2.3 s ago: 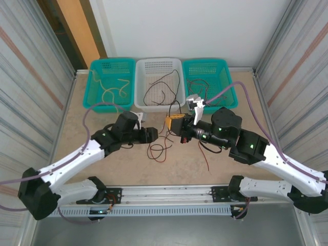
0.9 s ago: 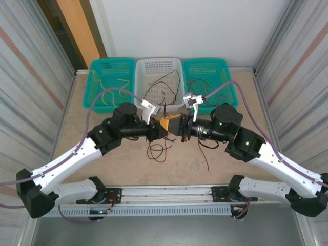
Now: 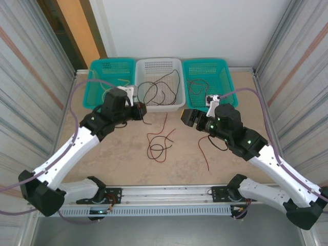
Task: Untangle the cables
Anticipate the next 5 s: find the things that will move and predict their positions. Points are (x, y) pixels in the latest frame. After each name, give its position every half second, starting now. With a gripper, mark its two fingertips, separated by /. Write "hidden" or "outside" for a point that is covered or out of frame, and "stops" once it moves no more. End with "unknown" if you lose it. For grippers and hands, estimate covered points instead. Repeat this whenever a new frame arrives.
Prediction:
black cable: (147, 99) (155, 97) (163, 95) stops
black cable: (158, 147) (158, 147) (158, 147) (158, 147) (158, 147) (158, 147) (158, 147) (158, 147) (161, 148) (162, 135) (165, 124)
robot's left gripper: (146, 108)/(146, 108) (146, 76)/(154, 73) (144, 98)/(153, 95) (132, 134)/(140, 132) (146, 145)/(153, 144) (147, 139)/(153, 138) (145, 139)/(151, 138) (144, 140)/(150, 139) (144, 140)/(150, 139) (145, 137)/(152, 136) (149, 118)/(157, 119)
robot's right gripper: (182, 113)/(192, 115) (188, 118)/(197, 121) (183, 123)/(193, 126) (173, 134)/(182, 136) (174, 135)/(183, 136) (168, 140)/(176, 142) (164, 146)/(171, 147) (162, 145)/(170, 148) (164, 147)/(165, 147) (166, 127)/(166, 127) (172, 110)/(172, 110)

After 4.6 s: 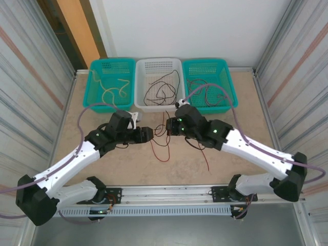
black cable: (162, 131) (165, 122) (165, 124) (162, 127) (164, 129) (163, 129) (163, 130) (166, 129) (164, 126) (158, 119) (156, 113)
robot's left gripper: (146, 135)/(154, 135) (151, 116)/(159, 118) (158, 120)/(162, 120) (141, 109)/(142, 109) (145, 121)/(151, 118) (157, 123)/(158, 122) (158, 111)/(160, 109) (160, 126)/(165, 123) (164, 121)/(165, 121) (156, 106)/(156, 106) (146, 96)/(146, 96)
robot's right gripper: (168, 123)/(168, 123) (172, 109)/(172, 109) (170, 111)/(170, 111) (168, 118)/(168, 118) (168, 117)/(168, 117) (168, 117)/(168, 117) (171, 120)/(171, 120) (173, 118)/(173, 118) (174, 118)/(174, 118) (160, 136)/(160, 136) (163, 137)/(173, 133)

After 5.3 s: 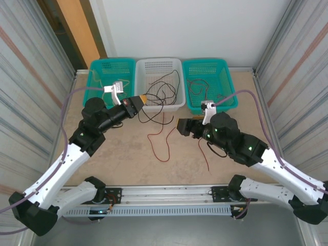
black cable: (154, 110) (155, 115) (157, 119) (163, 123) (172, 110) (173, 107) (171, 109) (170, 112) (168, 114) (175, 103) (177, 83)
robot's left gripper: (146, 98)/(146, 98) (150, 104)/(151, 104) (153, 108)/(153, 108) (156, 117)/(156, 117) (158, 130)/(161, 131) (154, 127)/(161, 130) (161, 107)/(167, 110) (163, 107)/(163, 107) (161, 105)/(161, 105) (150, 111)/(152, 112) (134, 125)/(145, 128)
robot's right gripper: (178, 120)/(192, 119) (167, 117)/(178, 115) (166, 116)/(170, 115) (178, 106)/(178, 106) (187, 100)/(187, 100) (188, 100)/(188, 100) (182, 104)/(182, 104) (178, 108)/(184, 107) (177, 110)/(180, 110) (186, 104)/(186, 104) (192, 77)/(192, 77)

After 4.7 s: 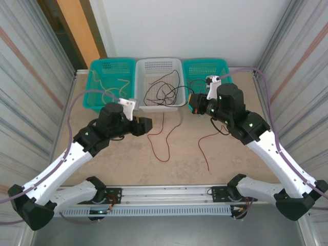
black cable: (177, 99) (176, 77) (171, 71) (162, 95) stops
red cable: (217, 141) (217, 141) (217, 141) (217, 141) (217, 142) (216, 143) (212, 130) (192, 120) (184, 121) (168, 109) (165, 108)
robot's left gripper: (144, 119)/(153, 122) (133, 128)/(145, 130) (135, 135)/(147, 136) (136, 133)/(147, 134) (142, 134)/(152, 134) (141, 133)/(151, 134) (155, 130)/(164, 133) (177, 124)/(185, 130) (176, 123)/(179, 126) (165, 115)/(166, 115) (161, 113)/(161, 113)
robot's right gripper: (190, 97)/(190, 97) (190, 70)/(190, 70) (177, 62)/(183, 64) (186, 101)/(194, 103) (214, 129)/(222, 135) (215, 132)/(215, 132) (213, 119)/(213, 119) (191, 108)/(191, 108) (181, 112)/(182, 112) (180, 115)/(189, 114) (173, 126)/(183, 123)

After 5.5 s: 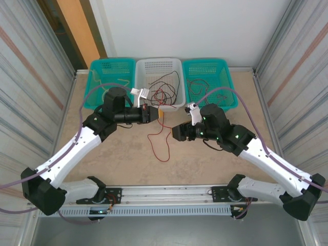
red cable: (163, 107) (158, 106) (149, 111) (149, 107) (158, 124) (162, 125) (178, 109) (205, 87) (208, 90) (206, 96) (206, 97)
robot's left gripper: (163, 114)/(163, 114) (164, 105)/(164, 105) (155, 104)/(156, 104) (151, 109)/(151, 109) (158, 119)/(158, 119) (162, 123)/(162, 123) (151, 121)/(162, 125) (138, 125)/(151, 128) (135, 133)/(147, 135) (136, 147)/(146, 146) (143, 149)/(150, 147)
robot's right gripper: (172, 130)/(180, 126) (169, 131)/(171, 130) (149, 138)/(149, 138) (163, 122)/(176, 117) (152, 106)/(161, 105) (155, 103)/(155, 103) (173, 92)/(173, 92) (208, 59)/(208, 60) (209, 67)/(216, 71) (206, 83)/(214, 85) (199, 121)/(207, 122)

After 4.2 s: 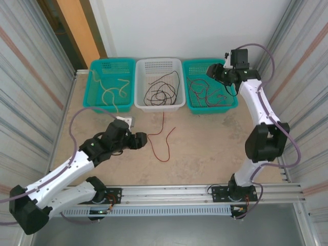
red cable: (161, 139) (163, 139) (166, 138) (168, 137) (168, 137) (168, 137) (175, 135) (174, 130) (166, 127) (160, 124) (164, 119)
robot's left gripper: (134, 137)/(146, 137) (137, 150)/(147, 148) (149, 146)/(153, 145) (153, 143)/(158, 142) (157, 143)/(162, 142) (159, 143)/(160, 143) (168, 133)/(168, 133) (171, 133)/(171, 133) (156, 126)/(156, 126) (152, 126)/(152, 126) (162, 131)/(162, 132)
robot's right gripper: (209, 72)/(216, 76) (209, 99)/(217, 101) (198, 130)/(206, 130) (196, 130)/(204, 131) (194, 131)/(202, 131) (195, 130)/(202, 131) (189, 123)/(197, 124) (176, 120)/(186, 120) (163, 113)/(173, 114) (156, 104)/(160, 105) (159, 91)/(159, 91)

